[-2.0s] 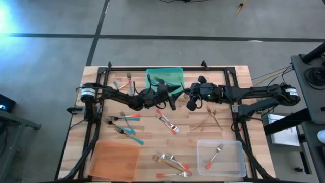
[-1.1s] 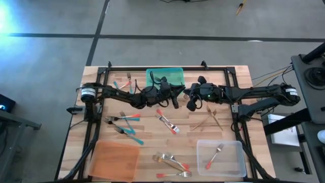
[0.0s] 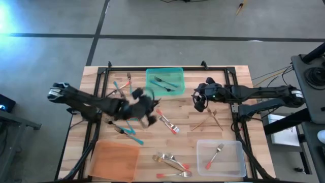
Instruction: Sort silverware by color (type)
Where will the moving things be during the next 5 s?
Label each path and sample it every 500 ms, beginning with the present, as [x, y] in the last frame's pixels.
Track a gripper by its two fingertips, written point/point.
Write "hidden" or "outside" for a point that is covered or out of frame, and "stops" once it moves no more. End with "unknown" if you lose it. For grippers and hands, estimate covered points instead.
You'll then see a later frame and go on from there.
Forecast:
gold fork: [146, 118] hidden hidden hidden hidden hidden hidden [121, 160] stops
gold fork: [204, 120] [204, 120] [204, 120] [204, 120] [204, 120] [204, 120] [204, 120] [204, 120] [204, 120] hidden [190, 100]
robot's left gripper: [158, 102]/[158, 102] [145, 131]/[145, 131] [131, 158]/[131, 159] [118, 156]/[118, 156] [121, 151]/[122, 155] [138, 127]/[139, 130] [144, 125]/[145, 129] [147, 123]/[148, 127] [148, 123]/[149, 127] [151, 114]/[153, 117] [169, 111]/[170, 114]
robot's right gripper: [191, 95]/[194, 91] [194, 99]/[196, 95] [196, 99]/[199, 96] [197, 100]/[199, 97] [197, 101]/[199, 98] [206, 105]/[209, 102] [208, 115]/[207, 111] [209, 119]/[208, 116] [206, 119]/[206, 118] [203, 113]/[203, 113] [191, 102]/[191, 102]

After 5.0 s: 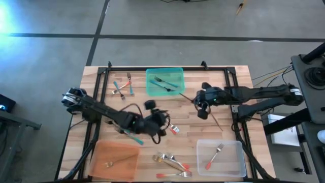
gold fork: [190, 100] [193, 95] [187, 91] [183, 96] [183, 98] [181, 98] [181, 98] [181, 98] [179, 96] [166, 115] [149, 145]
robot's left gripper: [169, 111]/[170, 114] [184, 102]/[185, 105] [178, 95]/[179, 98] [180, 93]/[181, 96] [180, 91]/[183, 97] [181, 92]/[183, 97] [182, 94]/[182, 95] [182, 95]/[182, 95] [179, 94]/[179, 94] [167, 115]/[167, 115] [150, 147]/[150, 147]
robot's right gripper: [191, 102]/[191, 102] [195, 98]/[195, 97] [186, 94]/[186, 94] [182, 98]/[182, 98] [182, 100]/[182, 100] [180, 100]/[180, 99] [180, 99]/[180, 99] [180, 100]/[180, 99] [187, 104]/[188, 98] [194, 106]/[195, 102] [193, 107]/[194, 103]

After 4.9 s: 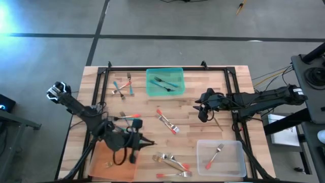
gold fork: [154, 144] [132, 148] hidden hidden hidden hidden hidden [120, 158] stops
gold fork: [215, 118] [215, 118] [215, 118] [215, 118] [215, 118] [215, 118] [215, 119] [209, 117] [193, 112] [177, 107] [175, 109]
robot's left gripper: [154, 143]/[154, 143] [130, 148]/[130, 148] [120, 160]/[120, 160] [120, 159]/[120, 163] [131, 150]/[131, 155] [133, 145]/[133, 150] [134, 144]/[134, 148] [139, 141]/[139, 145] [144, 133]/[145, 137] [157, 115]/[158, 119] [171, 113]/[173, 118]
robot's right gripper: [193, 107]/[194, 103] [192, 108]/[194, 105] [192, 111]/[194, 108] [192, 114]/[194, 111] [207, 116]/[210, 114] [211, 114]/[214, 112] [213, 115]/[215, 113] [211, 114]/[211, 114] [187, 106]/[187, 106] [174, 104]/[174, 104] [167, 110]/[167, 110]

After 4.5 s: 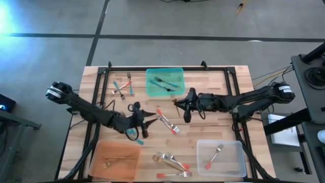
gold fork: [177, 107] [175, 109] [173, 110] [171, 112] [171, 113] [171, 113] [169, 115] [158, 126] [148, 136] [134, 149] hidden
robot's left gripper: [157, 115]/[158, 119] [171, 113]/[173, 118] [168, 111]/[170, 115] [170, 114]/[172, 118] [171, 113]/[173, 117] [168, 111]/[171, 115] [170, 109]/[172, 113] [171, 111]/[172, 111] [167, 112]/[167, 112] [134, 152]/[134, 152] [116, 157]/[116, 158]
robot's right gripper: [174, 104]/[174, 104] [167, 110]/[167, 110] [169, 110]/[169, 110] [169, 111]/[169, 111] [169, 112]/[169, 112] [169, 111]/[169, 111] [169, 112]/[169, 112] [169, 112]/[169, 112] [174, 116]/[174, 111] [184, 117]/[184, 113] [181, 120]/[182, 117]

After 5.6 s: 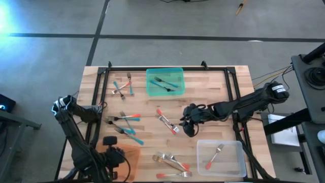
pink-handled fork: [168, 121] [168, 121] [168, 121] [167, 121] [167, 119] [175, 114] [192, 130] [208, 144] [213, 148] [217, 150] [217, 150]
pink-handled fork: [166, 125] [166, 125] [166, 125] [166, 125] [166, 125] [163, 129] stops
robot's left gripper: [123, 154]/[123, 157] [132, 145]/[132, 148] [133, 143]/[133, 145] [132, 142]/[133, 145] [132, 142]/[132, 145] [132, 142]/[133, 145] [133, 139]/[133, 142] [135, 137]/[136, 139] stops
robot's right gripper: [179, 124]/[180, 121] [177, 124]/[178, 120] [170, 120]/[172, 116] [167, 122]/[168, 118] [167, 121]/[168, 119] [173, 113]/[173, 112] [195, 136]/[195, 136] [211, 147]/[211, 147] [213, 151]/[214, 148] [187, 127]/[188, 124] [170, 131]/[170, 127]

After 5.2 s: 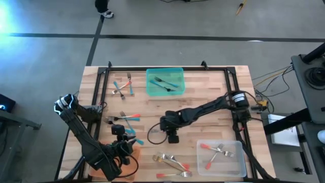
pink-handled fork: [217, 150] [217, 150] [217, 150] [217, 150] [218, 151] [217, 154] [217, 157] stops
pink-handled fork: [163, 131] [168, 129] [173, 126] [186, 128] [208, 137] [220, 145] [222, 151] hidden [219, 164] stops
clear plastic container: [221, 158] [221, 158] [221, 158] [221, 158] [221, 159] [222, 162] [221, 166] stops
pink-handled fork: [215, 156] [215, 156] [215, 156] [215, 156] [215, 157] [215, 160] [214, 165] stops
robot's left gripper: [135, 137]/[136, 139] [134, 139]/[135, 142] [134, 139]/[135, 142] [134, 139]/[135, 142] [135, 139]/[136, 141] [136, 139]/[137, 141] [136, 138]/[137, 141] [137, 137]/[138, 140] [138, 143]/[138, 146] [141, 156]/[141, 159] [141, 160]/[140, 163]
robot's right gripper: [166, 132]/[166, 128] [161, 132]/[161, 130] [166, 128]/[166, 128] [182, 125]/[182, 125] [204, 139]/[204, 139] [215, 149]/[215, 149] [220, 164]/[220, 164] [217, 161]/[217, 159] [202, 154]/[202, 152] [188, 159]/[188, 156] [181, 170]/[180, 166]

